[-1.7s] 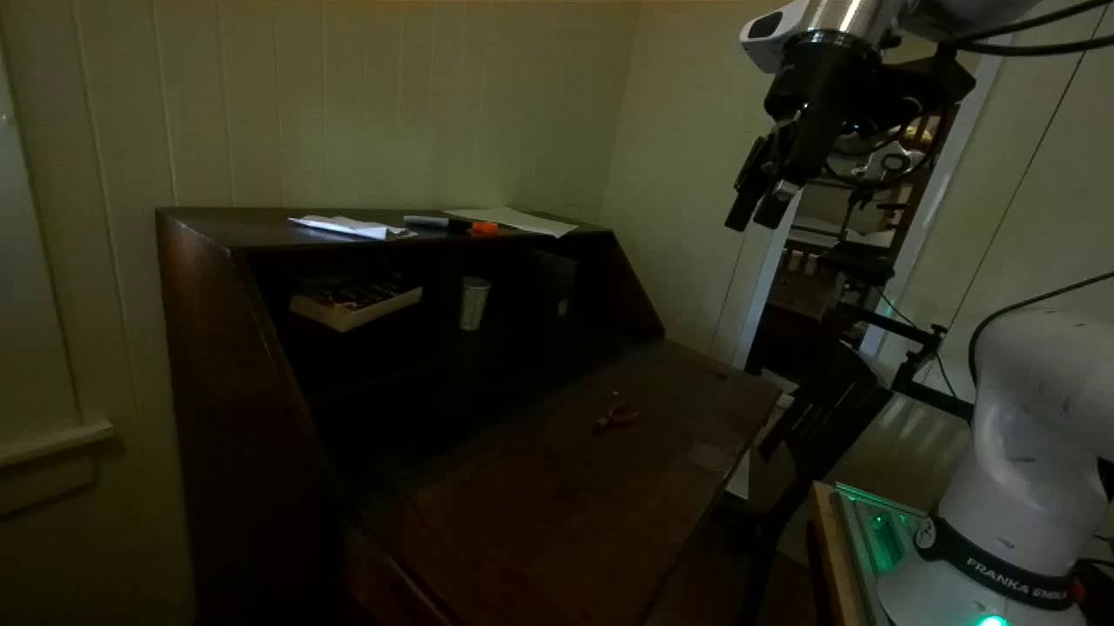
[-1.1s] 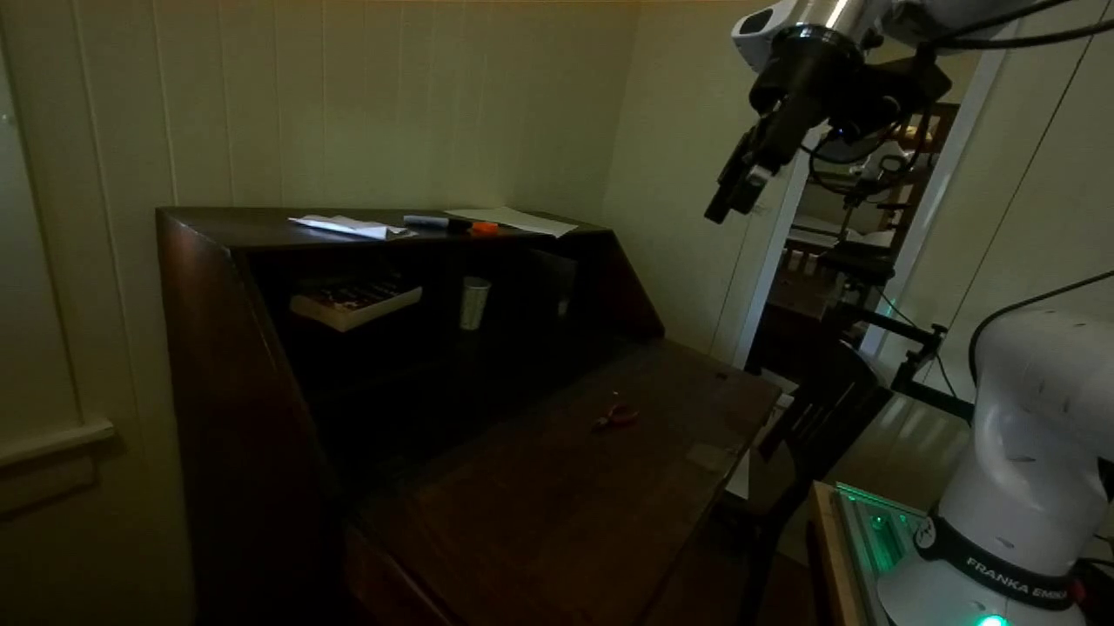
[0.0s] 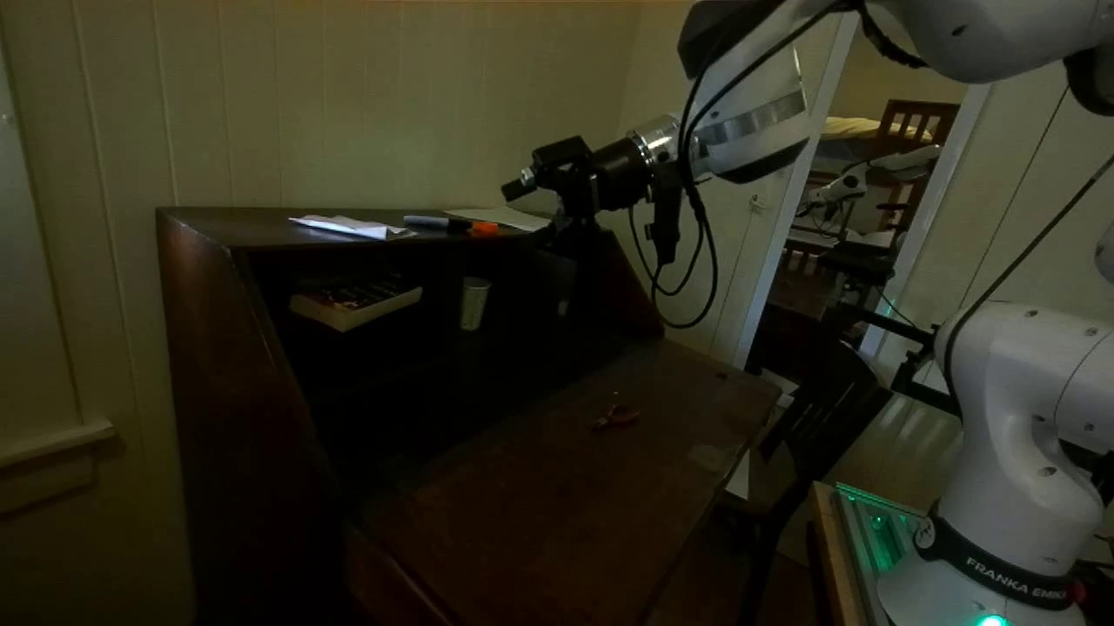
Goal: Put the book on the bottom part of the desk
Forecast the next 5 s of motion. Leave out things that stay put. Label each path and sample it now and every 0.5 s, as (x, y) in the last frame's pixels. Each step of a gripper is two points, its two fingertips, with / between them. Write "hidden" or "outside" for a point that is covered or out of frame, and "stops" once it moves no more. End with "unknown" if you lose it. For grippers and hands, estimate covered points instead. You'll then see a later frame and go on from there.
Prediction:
gripper: (523, 245)/(505, 199) (504, 216)/(490, 163) (505, 223)/(492, 170) (489, 258)/(484, 203) (440, 325)/(429, 274) (390, 321)/(379, 272) (370, 323)/(357, 275) (375, 326)/(358, 280) (373, 338)/(355, 293) (355, 327)/(343, 299) (343, 316)/(338, 300)

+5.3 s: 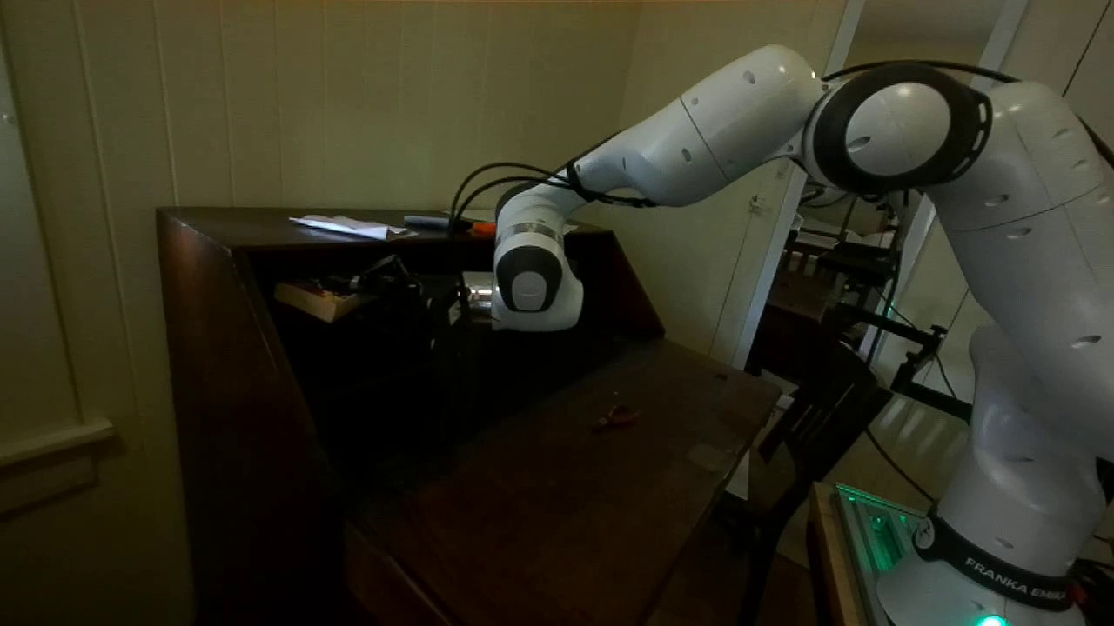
small paperback book: (341, 296) (413, 268) (498, 282) (577, 279) (613, 275) (664, 275) (624, 300) (602, 312) (596, 328) (600, 340) (608, 345)
gripper: (339, 310)/(335, 293) (416, 276)/(414, 258) (504, 304)/(502, 286) (579, 288)/(576, 271) (619, 278)/(617, 263) (678, 280)/(675, 267) (630, 310)/(626, 298) (605, 312)/(600, 301) (600, 338)/(594, 328) (602, 346)/(594, 330) (637, 361)/(613, 333)

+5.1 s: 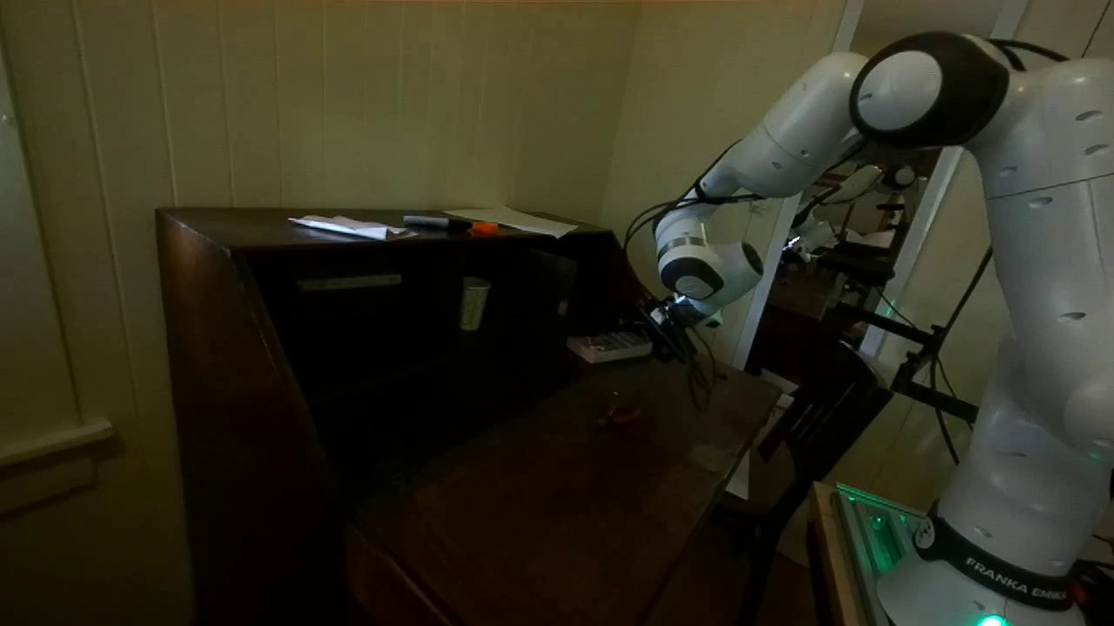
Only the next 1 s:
gripper: (642, 360)/(618, 332) (673, 366)/(639, 342) (693, 404)/(656, 389)

